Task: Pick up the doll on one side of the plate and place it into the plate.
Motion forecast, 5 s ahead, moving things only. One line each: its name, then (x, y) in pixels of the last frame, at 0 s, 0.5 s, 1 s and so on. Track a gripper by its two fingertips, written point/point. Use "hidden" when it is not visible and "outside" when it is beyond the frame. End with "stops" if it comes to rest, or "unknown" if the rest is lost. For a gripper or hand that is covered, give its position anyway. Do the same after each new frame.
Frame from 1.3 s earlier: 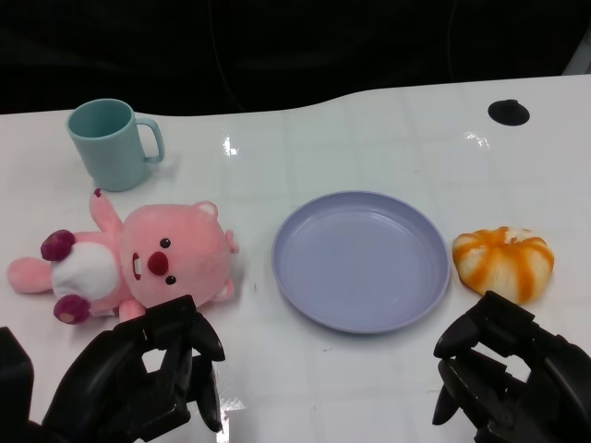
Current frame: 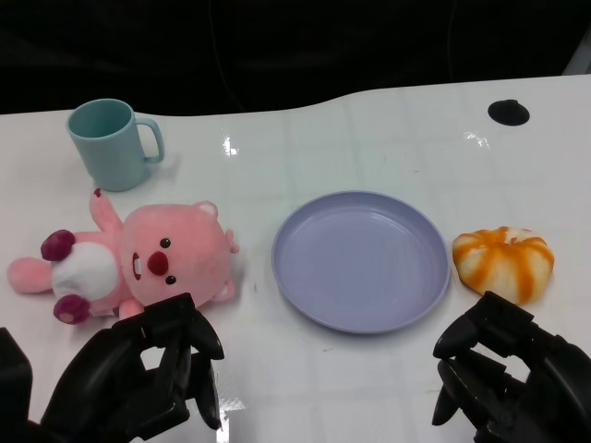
pink plush doll: (135, 264) (135, 264) (135, 264) (135, 264) (135, 264) (135, 264) (135, 264) (130, 256) (126, 250) (128, 255) (138, 243)
left gripper: (217, 428)/(221, 358) (217, 385)/(219, 317) (216, 342)/(218, 275) (170, 323)/(177, 235) (130, 306)/(141, 202) (108, 296)/(121, 197) (100, 293)/(115, 206) (103, 288)/(117, 220) (102, 281)/(112, 225) (103, 290)/(109, 227) (114, 278)/(116, 214)
right gripper: (435, 424)/(435, 354) (433, 424)/(434, 354) (431, 424)/(432, 354) (430, 423)/(431, 354) (429, 423)/(430, 354) (426, 425)/(426, 356) (424, 426)/(425, 357) (422, 432)/(422, 362) stops

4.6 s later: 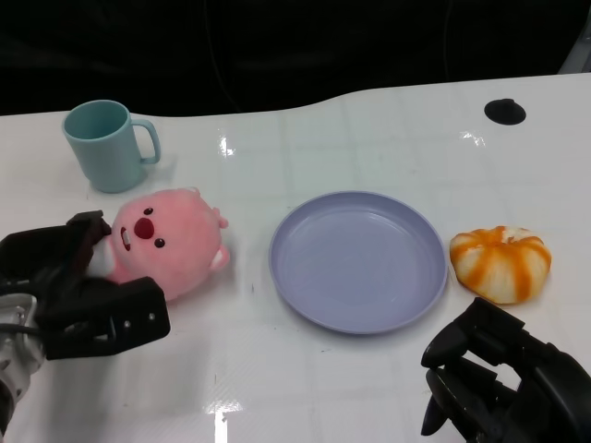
pink plush doll: (128, 256) (141, 240) (204, 208) (300, 207) (340, 215) (356, 221) (348, 238) (343, 246) stops
left gripper: (103, 292)/(109, 227) (117, 275)/(118, 210) (177, 243)/(181, 173) (270, 241)/(278, 170) (309, 242)/(320, 177) (318, 246)/(337, 177) (314, 255)/(342, 173) (296, 278)/(327, 198) (268, 311)/(300, 243) (241, 344)/(273, 287) (224, 408)/(253, 332)
right gripper: (424, 435)/(423, 365) (424, 432)/(423, 362) (422, 431)/(421, 362) (416, 436)/(414, 366) (413, 440)/(411, 370) (413, 441)/(410, 371) (411, 441)/(408, 372) (412, 441)/(409, 371) (414, 438)/(412, 368) (417, 436)/(415, 366) (419, 434)/(417, 364)

